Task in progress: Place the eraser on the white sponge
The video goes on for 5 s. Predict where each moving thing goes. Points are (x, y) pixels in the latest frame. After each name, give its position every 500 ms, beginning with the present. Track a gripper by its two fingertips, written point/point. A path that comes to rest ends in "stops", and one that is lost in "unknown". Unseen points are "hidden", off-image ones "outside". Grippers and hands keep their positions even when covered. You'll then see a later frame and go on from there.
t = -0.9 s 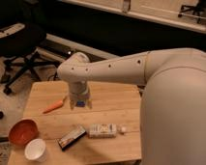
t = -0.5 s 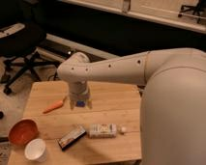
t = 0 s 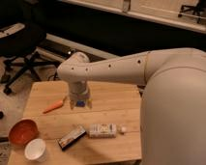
robot's right gripper: (72, 107)/(92, 105) (72, 107)/(92, 105) (72, 107)/(92, 105) (71, 109)/(91, 104) (68, 125)/(84, 112) (72, 131)/(85, 116) (72, 131)/(84, 115) (73, 133)/(81, 116) (75, 138)/(73, 120) (79, 140)/(71, 124) (81, 135)/(74, 120)

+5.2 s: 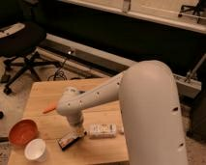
black eraser with printed label: (72, 138) (72, 138) (73, 134) (72, 114) (71, 100) (74, 92) (78, 91) (80, 91) (81, 96) (80, 95) (79, 96)
robot's right gripper: (80, 136)/(74, 120) (80, 140)/(75, 126) (80, 130)/(79, 128) (77, 111)/(77, 110) (76, 98)/(76, 97) (79, 89)/(80, 88) (84, 90)/(84, 89) (86, 90)/(86, 89) (86, 97)/(87, 91) (83, 102)/(87, 87) (80, 101)/(83, 85)

